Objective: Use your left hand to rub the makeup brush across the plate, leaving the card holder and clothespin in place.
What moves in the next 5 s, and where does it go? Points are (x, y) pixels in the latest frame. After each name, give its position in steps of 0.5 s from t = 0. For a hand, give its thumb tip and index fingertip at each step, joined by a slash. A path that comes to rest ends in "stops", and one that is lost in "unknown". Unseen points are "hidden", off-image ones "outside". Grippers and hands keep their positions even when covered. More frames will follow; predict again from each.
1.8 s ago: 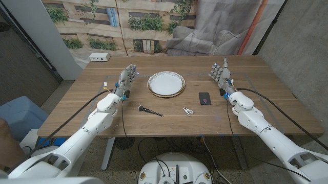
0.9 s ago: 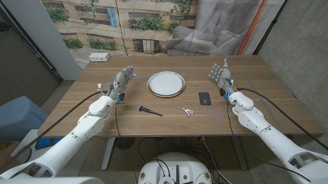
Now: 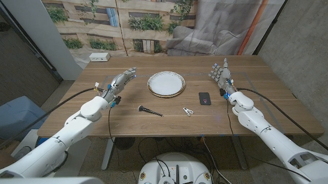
left robot hand: (134, 72)/(136, 67) (137, 74)/(138, 67) (140, 79)/(141, 70) (143, 87)/(145, 76) (145, 96)/(149, 83) (148, 103)/(153, 89) (151, 109)/(159, 95) (154, 112)/(161, 99) (154, 115)/(162, 102) (155, 118)/(162, 105) (155, 117)/(161, 106)

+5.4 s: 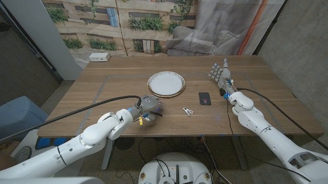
black makeup brush: (150, 111) (150, 111) (150, 111) (150, 111) (150, 111) (149, 112) (149, 112) (150, 111) (150, 107) (151, 103) (153, 99)
left robot hand: (155, 116)/(160, 107) (154, 115)/(159, 109) (153, 114)/(157, 110) (153, 114)/(156, 111) (152, 114)/(156, 112) (152, 114)/(155, 112) (151, 114)/(154, 112) (151, 113)/(154, 111) (151, 110)/(155, 107) (153, 106)/(156, 103) (156, 101)/(160, 99)

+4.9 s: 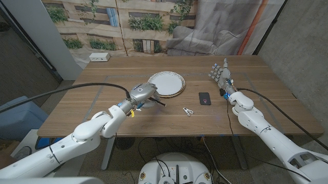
black makeup brush: (153, 100) (155, 94) (156, 89) (155, 83) (156, 81) (158, 79) (161, 79) (164, 80) (166, 81) stops
left robot hand: (155, 102)/(159, 100) (158, 97)/(162, 95) (160, 91)/(164, 88) (160, 85)/(163, 81) (160, 81)/(162, 78) (162, 80)/(163, 76) (164, 79)/(165, 76) (166, 79)/(166, 76) (168, 79)/(167, 77) stops

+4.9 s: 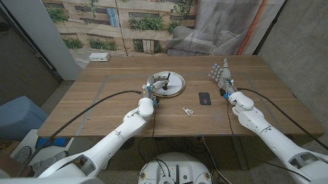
black makeup brush: (167, 82) (166, 83) (165, 83) (163, 82) (161, 81) (158, 81) (158, 81) (161, 81) (162, 82) (165, 83) (167, 83)
left robot hand: (169, 81)/(168, 78) (168, 81)/(167, 79) (166, 80)/(165, 78) (165, 80)/(163, 77) (162, 79)/(161, 77) (160, 79)/(159, 77) (160, 79)/(159, 77) (163, 79)/(162, 77) (165, 80)/(164, 78) (167, 81)/(166, 78) (169, 82)/(169, 79)

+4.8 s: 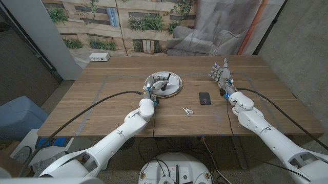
black makeup brush: (166, 83) (168, 84) (170, 84) (170, 84) (168, 83) (166, 82) (164, 81) (162, 80) (160, 80) (157, 79) (156, 77)
left robot hand: (169, 81)/(168, 79) (171, 82)/(170, 79) (172, 82)/(172, 80) (172, 82)/(172, 79) (171, 80)/(170, 78) (168, 80)/(167, 77) (166, 79)/(165, 76) (164, 78)/(163, 75) (162, 78)/(161, 75) (159, 77)/(158, 75) (159, 75)/(158, 72)

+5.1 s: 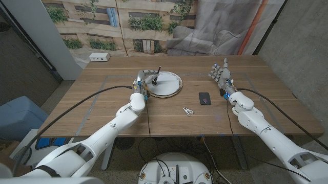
black makeup brush: (156, 77) (157, 75) (156, 74) (155, 76) (150, 78) (146, 81) (142, 85) (138, 89) (135, 93) (133, 97) (132, 102)
left robot hand: (158, 75)/(157, 72) (158, 73)/(158, 71) (158, 73)/(157, 70) (156, 75)/(156, 72) (153, 78)/(154, 74) (150, 81)/(151, 78) (145, 86)/(148, 82) (141, 90)/(145, 87) (138, 95)/(142, 92) (136, 100)/(139, 97) (135, 104)/(138, 101)

